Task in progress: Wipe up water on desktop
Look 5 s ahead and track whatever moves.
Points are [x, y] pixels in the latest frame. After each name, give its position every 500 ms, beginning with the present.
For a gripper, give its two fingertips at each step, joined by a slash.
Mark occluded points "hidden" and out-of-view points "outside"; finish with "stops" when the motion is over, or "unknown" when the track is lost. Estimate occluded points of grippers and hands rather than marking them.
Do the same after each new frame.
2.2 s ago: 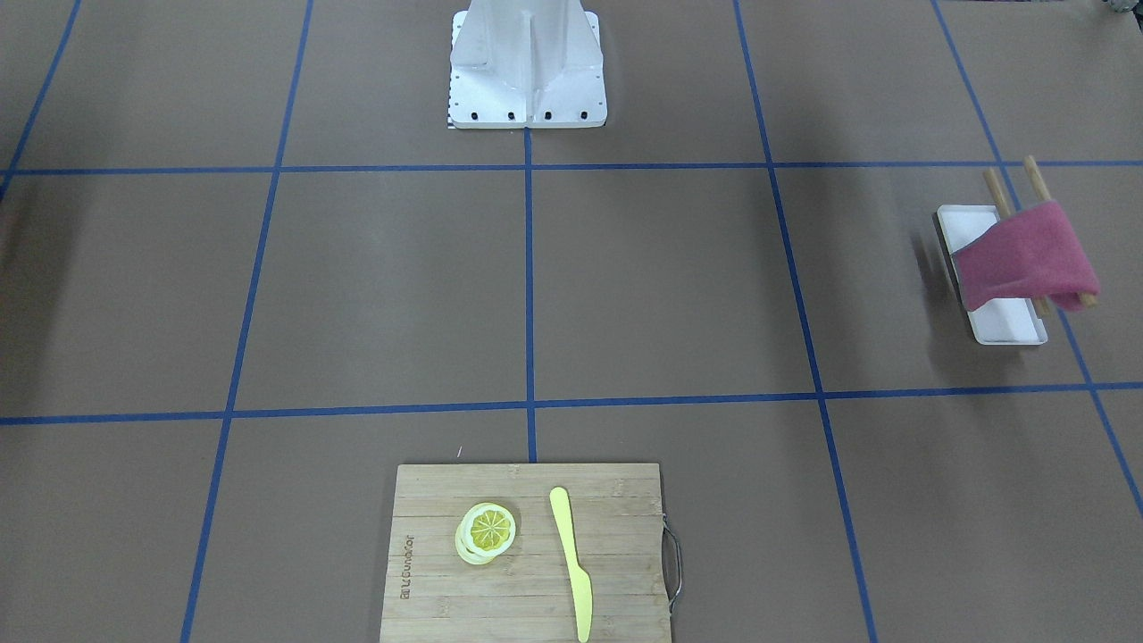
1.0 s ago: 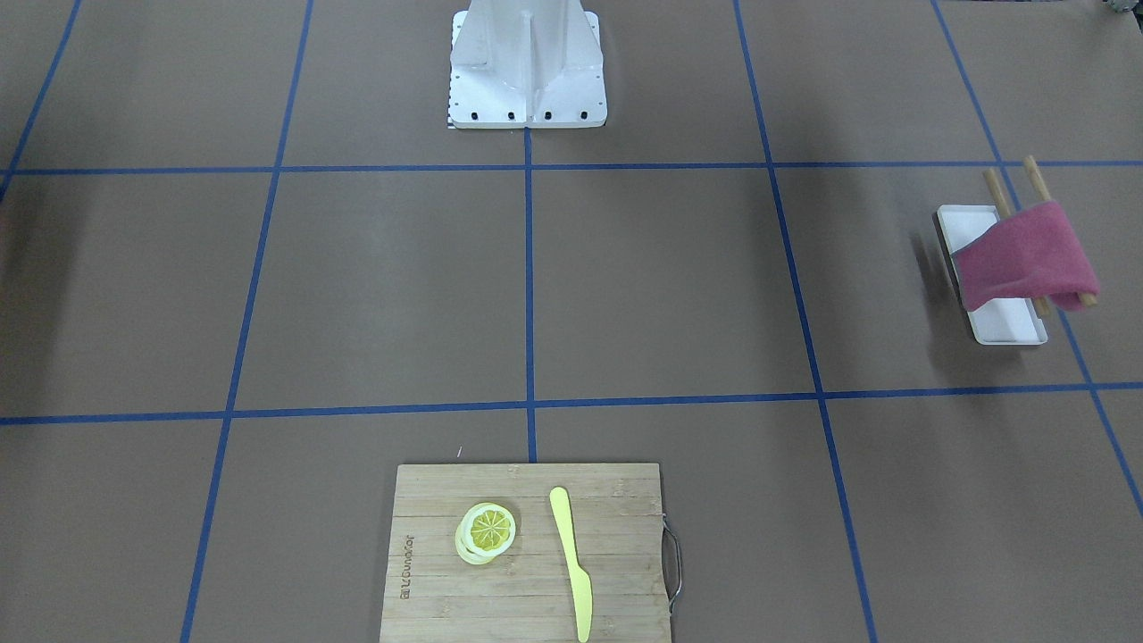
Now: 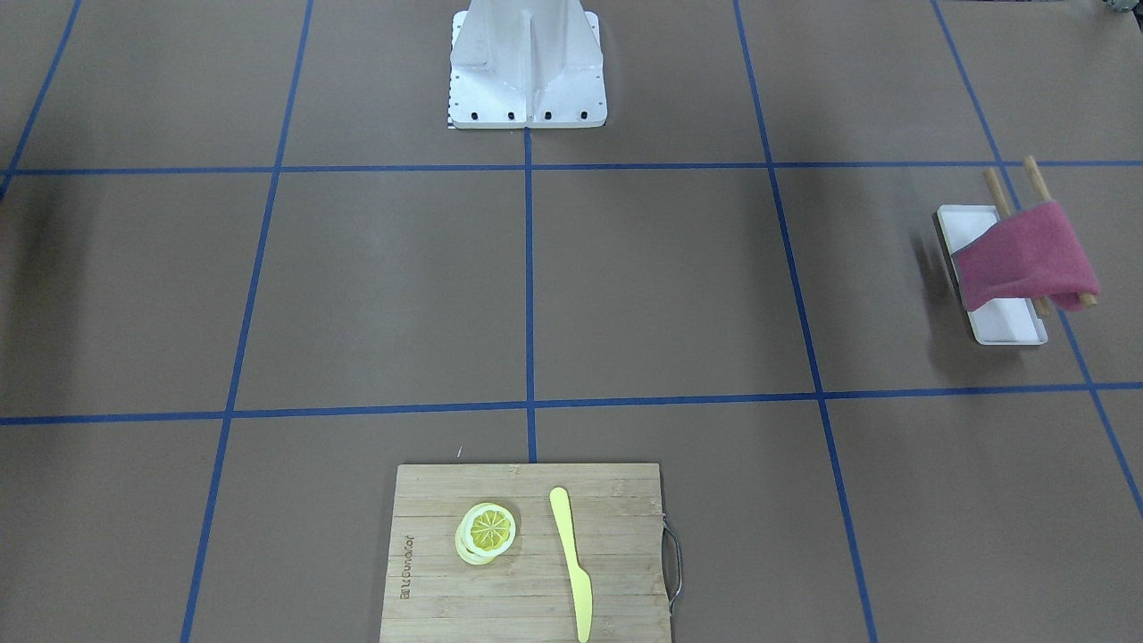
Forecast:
pink cloth: [1025, 259] [1025, 259] [1025, 259] [1025, 259] [1025, 259] [1025, 259] [1025, 259] [1026, 259] [1030, 261] [1022, 270] [994, 282]
robot's left gripper: outside outside outside outside outside/[1095, 268] [1115, 279]/[1071, 273] [1094, 281]/[1077, 278] [1088, 280]/[1081, 279] [1083, 278]/[1082, 278] [1070, 271]/[1069, 271] [1060, 289]/[1059, 289]

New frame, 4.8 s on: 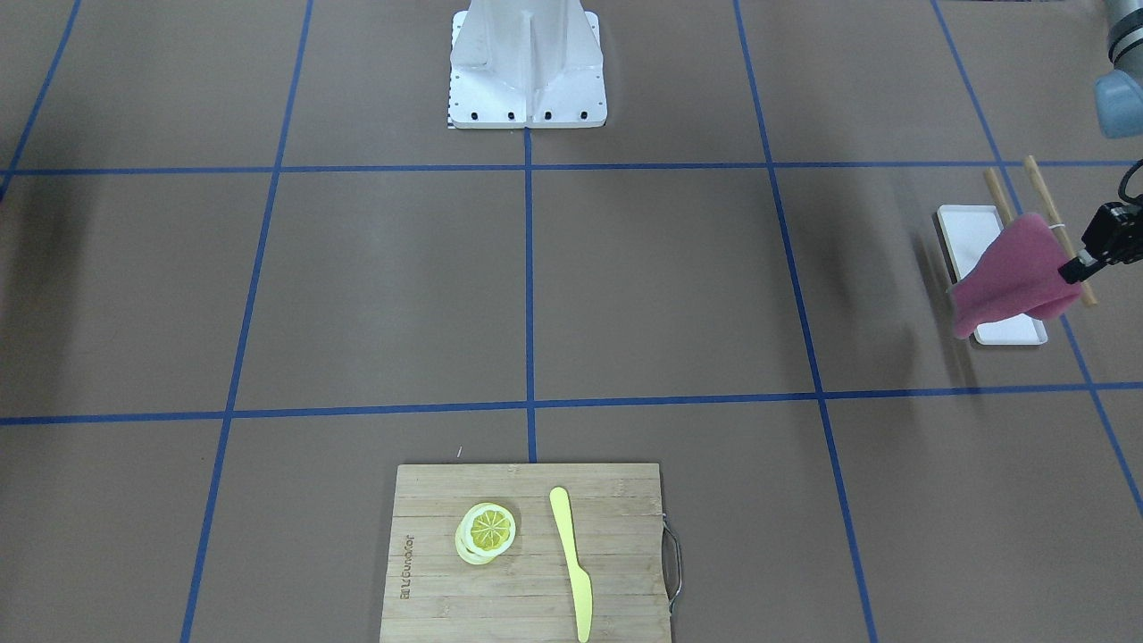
pink cloth: [1014, 279] [960, 289] [905, 299] [833, 305] [745, 307] [660, 309] [639, 305] [618, 300] [601, 287] [585, 273] [582, 267]
robot's left gripper: [1065, 281]/[1064, 281] [1043, 297]/[1042, 297] [977, 305]/[977, 305] [872, 308]/[872, 308] [754, 317]/[753, 318] [710, 318]/[709, 318] [698, 315]/[698, 316] [664, 312]/[663, 312] [631, 296]/[630, 297] [619, 279]/[618, 280] [621, 276]/[621, 277]
robot's right gripper: outside outside [103, 320]/[28, 350] [357, 324]/[286, 351] [499, 263]/[432, 295] [554, 224]/[489, 261] [558, 226]/[488, 261] [576, 254]/[505, 283] [594, 258]/[522, 285] [591, 264]/[533, 287] [570, 276]/[565, 278]

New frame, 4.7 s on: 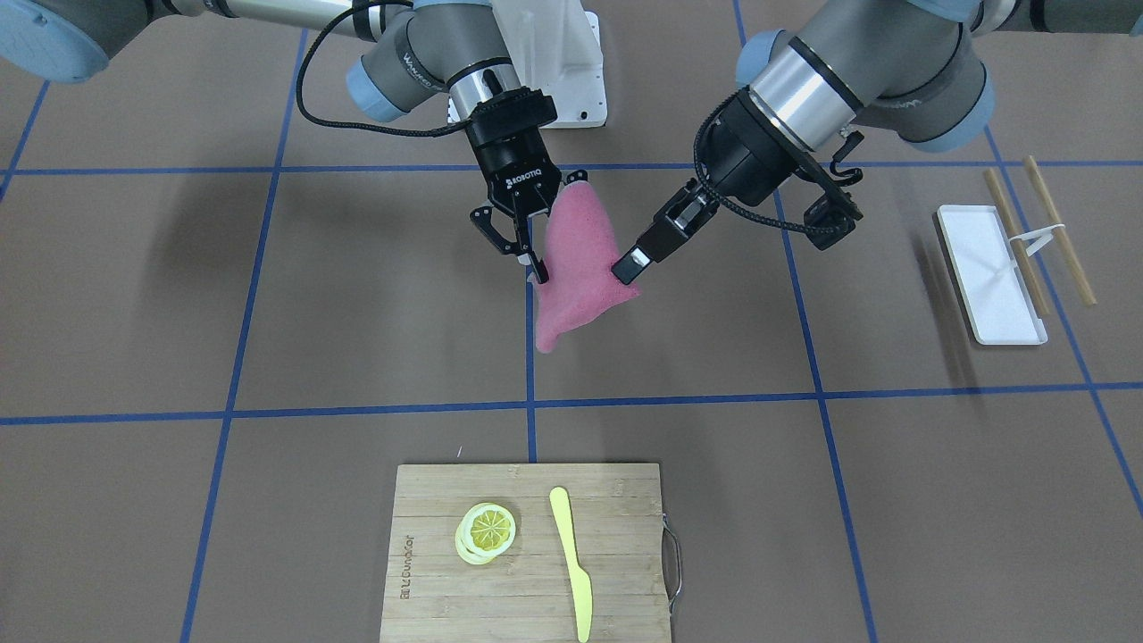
pink cloth: [579, 268] [583, 266] [587, 265] [576, 277] [566, 290] [526, 311] [482, 333] [437, 355] [380, 292] [347, 247] [343, 241]
robot's left gripper: [619, 276]/[618, 277] [623, 277]/[622, 277] [628, 277]/[626, 278] [678, 273]/[661, 286] [759, 260]/[724, 279] [874, 294]/[816, 296] [1061, 321]/[973, 311] outside outside outside outside
robot's right gripper: [586, 269]/[544, 286] [569, 275]/[567, 276] [569, 272]/[566, 273] [557, 267]/[555, 268] [550, 268]/[547, 269] [528, 289]/[525, 290] [505, 309]/[502, 309] [443, 337]/[441, 338] [369, 264]/[366, 265] [326, 199]/[324, 199] [304, 169]/[302, 169]

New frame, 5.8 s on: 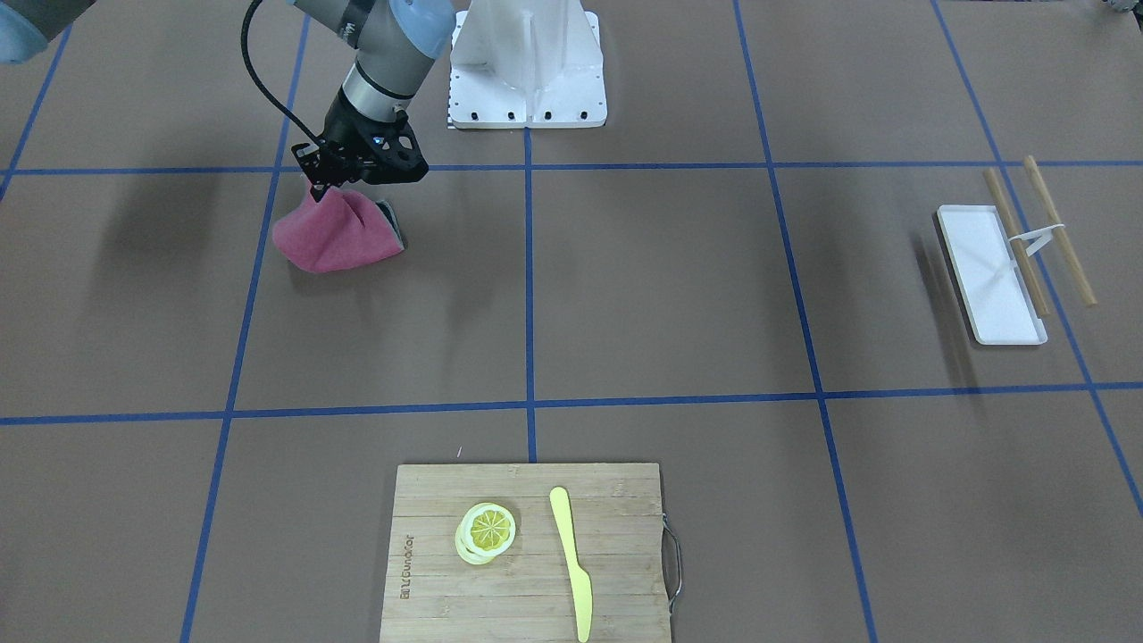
pink cloth: [338, 232] [381, 228] [418, 223] [371, 223] [333, 223] [350, 225] [367, 226] [378, 225] [339, 215] [234, 233] [129, 251]
robot's right gripper: [326, 197]/[324, 197] [375, 192]/[373, 193] [418, 190]/[416, 191] [344, 196]/[343, 196] [277, 193]/[275, 193] [347, 207]/[345, 208] [428, 201]/[426, 202] [344, 197]/[343, 198] [275, 185]/[273, 185] [243, 188]/[241, 188] [51, 200]/[47, 201]

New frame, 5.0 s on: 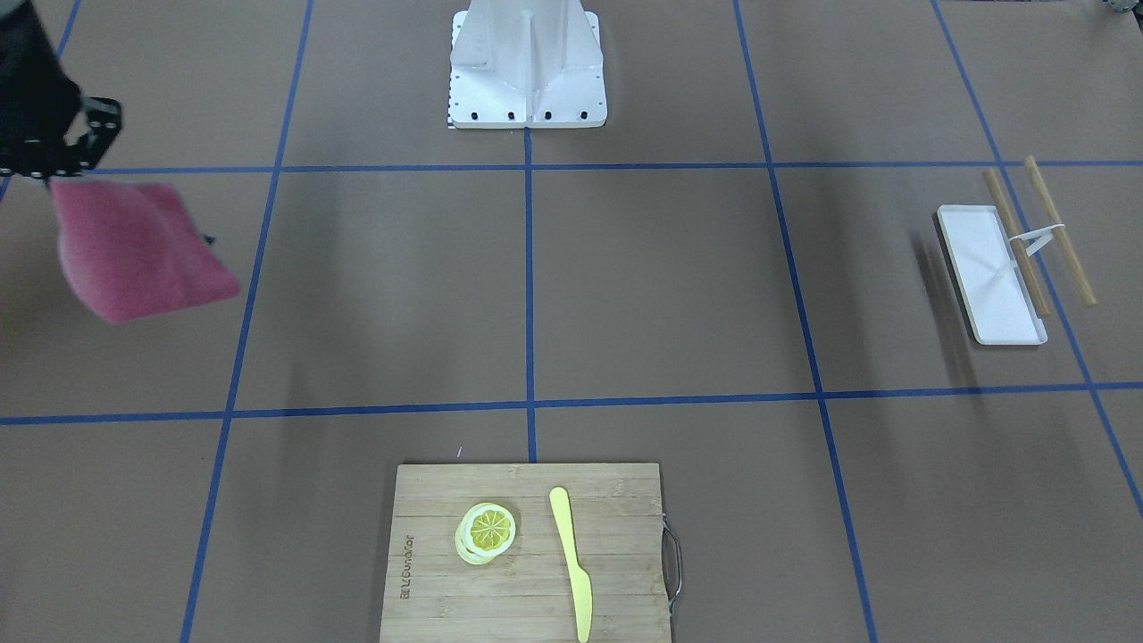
pink cloth: [139, 250] [32, 260] hidden hidden hidden hidden hidden hidden hidden hidden hidden
robot's right gripper: [77, 199]/[73, 199] outside outside outside outside outside outside outside outside outside outside

